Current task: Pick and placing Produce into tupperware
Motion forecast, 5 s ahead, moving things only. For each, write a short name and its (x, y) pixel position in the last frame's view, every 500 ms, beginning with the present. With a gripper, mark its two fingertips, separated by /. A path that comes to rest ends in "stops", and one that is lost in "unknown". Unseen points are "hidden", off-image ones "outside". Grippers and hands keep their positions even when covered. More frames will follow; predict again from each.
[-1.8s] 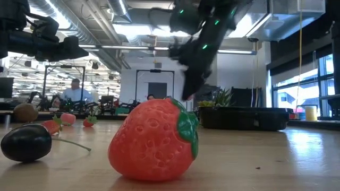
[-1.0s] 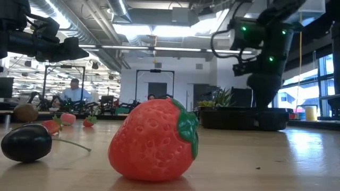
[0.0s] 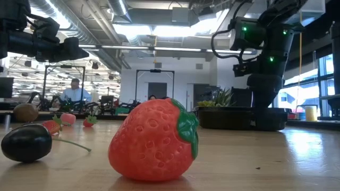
robot's right gripper: (257, 117)/(261, 112) (204, 72)/(209, 76) (157, 62)/(160, 66) (146, 102)/(146, 104) (144, 115)/(141, 117) (135, 133)/(132, 133) (142, 144)/(140, 142) (150, 129)/(149, 128) (189, 95)/(188, 97) (216, 113)/(216, 113) (219, 116)/(219, 116)

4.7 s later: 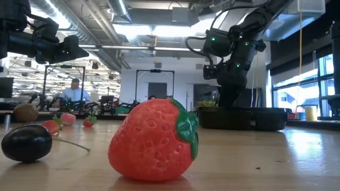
large red toy strawberry: (154, 140) (154, 140) (154, 140) (154, 140) (154, 140) (154, 140) (154, 140) (154, 140) (154, 139) (157, 139) (176, 115)
robot's right gripper: (218, 116)/(219, 116) (218, 115)/(219, 115) (194, 79)/(196, 85) (176, 67)/(173, 76) (173, 51)/(167, 79) (144, 6)/(136, 69) (158, 77)/(146, 118) (151, 138)/(147, 152) (154, 158)/(148, 162) (149, 160)/(146, 162) (166, 144)/(158, 155)

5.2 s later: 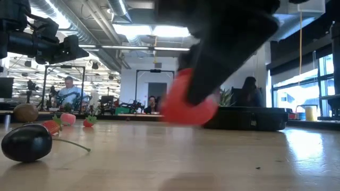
large red toy strawberry: (188, 98) (207, 98) (226, 98) (227, 106) hidden hidden hidden hidden hidden hidden hidden
robot's left gripper: (76, 59)/(89, 56) (76, 59)/(89, 55) (76, 59)/(89, 55) (76, 59)/(89, 55) (76, 59)/(89, 55) (76, 59)/(89, 55) (76, 59)/(89, 55) (77, 58)/(89, 55) (80, 58)/(91, 53) (101, 60)/(100, 54) (111, 75)/(105, 71)
robot's right gripper: (187, 103)/(177, 117) (213, 75)/(213, 75) (225, 102)/(226, 100) (225, 110)/(226, 108) (220, 109)/(222, 108) (195, 79)/(199, 81) (206, 63)/(210, 68) (213, 64)/(216, 70) stops

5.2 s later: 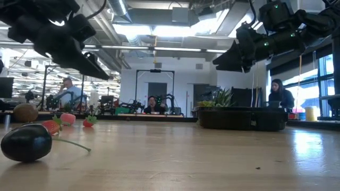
small red leafy strawberry: (89, 122) (89, 122) (89, 122) (89, 122) (89, 122) (89, 122) (89, 122) (105, 107) (138, 80) (184, 70) (210, 95)
robot's left gripper: (108, 79)/(98, 74) (105, 87)/(98, 85) (103, 90)/(97, 86) (99, 109)/(93, 111) (101, 115)/(95, 118) (100, 116)/(96, 118) (99, 116)/(96, 117) (99, 116)/(99, 116) (142, 65)/(142, 65) (192, 64)/(192, 64) (214, 88)/(214, 88)
robot's right gripper: (212, 63)/(216, 69) (213, 64)/(216, 70) (213, 65)/(216, 70) (213, 65)/(216, 70) (213, 65)/(216, 70) (213, 65)/(216, 70) (213, 65)/(216, 70) (213, 66)/(216, 71) (214, 68)/(217, 73) stops

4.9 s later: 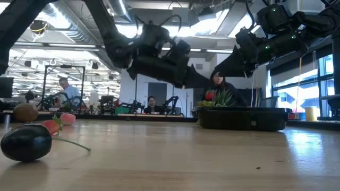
pink toy fruit: (67, 119) (67, 119) (67, 119) (67, 119) (67, 119) (67, 119) (67, 119) (67, 119) (66, 119) (101, 97) (145, 68)
robot's left gripper: (214, 85)/(214, 85) (211, 95)/(212, 95) (209, 87)/(212, 85) (145, 86)/(145, 85) (100, 99)/(105, 96) (80, 106)/(88, 104) (68, 118)/(75, 120) (62, 124)/(69, 127) (62, 124)/(69, 127) (66, 124)/(69, 126) (130, 100)/(131, 98)
robot's right gripper: (215, 70)/(218, 75) (215, 70)/(218, 75) (216, 72)/(219, 77) (217, 76)/(220, 80) (217, 76)/(220, 80) (217, 75)/(220, 80) (217, 76)/(220, 80) (217, 75)/(221, 81) (217, 75)/(221, 81) (217, 74)/(220, 79) (227, 49)/(232, 54)

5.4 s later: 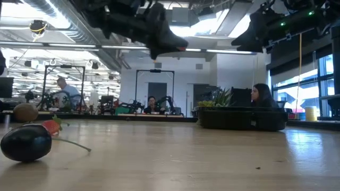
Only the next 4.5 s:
pink toy fruit: (180, 46) (231, 65) (261, 87) hidden hidden hidden hidden hidden hidden hidden
robot's left gripper: (187, 49)/(188, 46) (243, 66)/(245, 63) (269, 90)/(272, 88) (261, 97)/(267, 94) (225, 80)/(229, 77) (165, 75)/(169, 75) (152, 78)/(156, 79) (144, 87)/(149, 88) (117, 95)/(113, 88) (89, 93)/(102, 86)
robot's right gripper: (231, 44)/(237, 50) (232, 47)/(237, 52) (232, 48)/(237, 53) (232, 48)/(238, 53) (234, 53)/(239, 58) (235, 56)/(241, 61) (235, 57)/(241, 62) (235, 58)/(241, 63) stops

